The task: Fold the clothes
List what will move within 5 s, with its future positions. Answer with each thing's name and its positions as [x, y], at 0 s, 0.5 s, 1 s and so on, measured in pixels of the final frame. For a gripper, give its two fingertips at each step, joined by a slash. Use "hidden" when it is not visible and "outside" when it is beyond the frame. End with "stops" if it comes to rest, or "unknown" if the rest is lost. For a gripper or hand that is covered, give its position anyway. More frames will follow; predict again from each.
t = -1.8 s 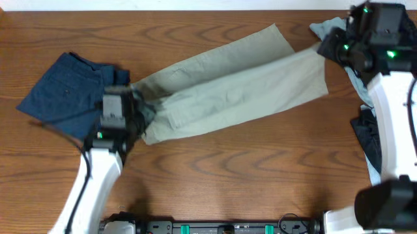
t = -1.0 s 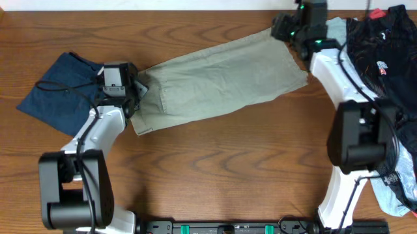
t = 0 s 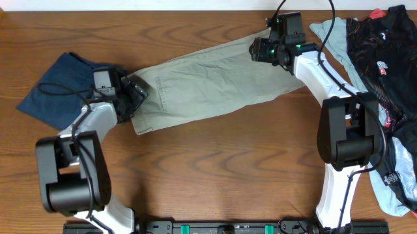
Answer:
khaki shorts: [218, 83] [214, 88] [209, 93] [202, 98] [194, 102] [192, 104] [195, 102] [207, 100] [211, 102] [215, 103] [220, 105]
robot's left gripper: [131, 107]/[144, 91] [156, 103]/[156, 103] [148, 101]/[149, 101] [141, 92]/[142, 92] [139, 89]/[139, 89] [135, 90]/[136, 89] [143, 88]/[143, 88] [179, 76]/[179, 75] [203, 79]/[204, 79] [212, 85]/[218, 80] [189, 85]/[201, 77]
robot's right gripper: [251, 49]/[265, 50] [250, 61]/[253, 61] [235, 83]/[235, 83] [205, 123]/[205, 123] [189, 134]/[190, 134] [243, 89]/[246, 88] [267, 106]/[269, 105] [258, 112]/[260, 112] [246, 118]/[247, 117] [240, 120]/[246, 118] [279, 111]/[289, 111]

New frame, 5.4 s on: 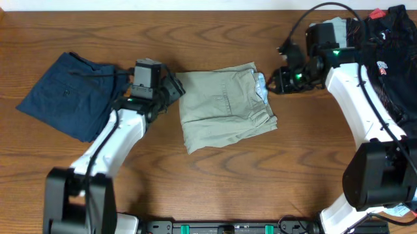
khaki shorts: [223, 107] [223, 107] [205, 95] [175, 75] [145, 54] [118, 65] [92, 84] [76, 98] [75, 101] [78, 99] [88, 76]
folded navy shorts: [74, 96] [74, 96] [74, 96] [74, 96] [74, 96] [73, 103] [71, 113] [70, 119] [70, 119] [73, 118] [86, 94]
robot's left gripper: [165, 96]/[181, 85] [175, 96]/[193, 84] [179, 90]/[197, 79] [192, 87]/[192, 86] [122, 25]/[123, 25] [45, 40]/[45, 40] [31, 84]/[31, 83] [16, 131]/[28, 106] [36, 151]/[49, 126] [57, 159]/[68, 136] [70, 124]/[82, 103]
robot's right gripper: [262, 89]/[270, 88] [243, 125]/[253, 120] [252, 129]/[264, 125] [254, 127]/[266, 125] [264, 108]/[279, 107] [264, 108]/[279, 106] [263, 107]/[279, 105] [263, 107]/[280, 105] [267, 106]/[285, 104] [267, 106]/[286, 104] [271, 105]/[290, 103]

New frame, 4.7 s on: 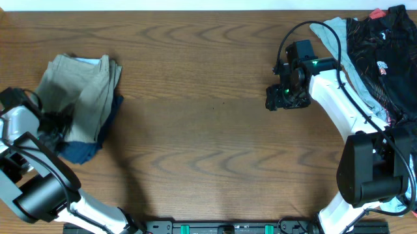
khaki shorts: [79, 98] [92, 68] [92, 63] [88, 65] stops
folded navy shorts: [75, 118] [90, 84] [90, 79] stops
robot's left gripper: [59, 150]/[69, 126] [80, 113]/[91, 92] [74, 107]/[90, 82] [116, 111]/[145, 99] [125, 138]/[157, 129] [125, 148]/[157, 141] [120, 150]/[154, 144] stops
robot's right gripper: [267, 106]/[286, 104] [276, 104]/[295, 103] [274, 105]/[303, 103] [290, 88]/[319, 92] [305, 112]/[335, 120] [305, 128]/[336, 136] [305, 148]/[341, 151] [307, 152]/[344, 155] [307, 152]/[343, 155] [310, 150]/[349, 148] [300, 136]/[337, 129]

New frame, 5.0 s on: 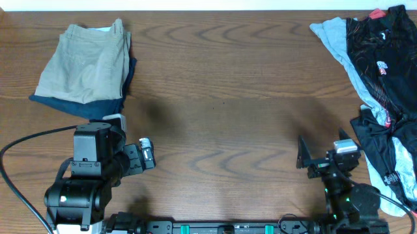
robot's left gripper: [118, 151]/[152, 145] [118, 151]/[152, 145] [118, 151]/[152, 145] [118, 151]/[152, 145] [116, 152]/[151, 146] [104, 166]/[140, 159] [111, 135]/[144, 131] [114, 133]/[147, 131] stops

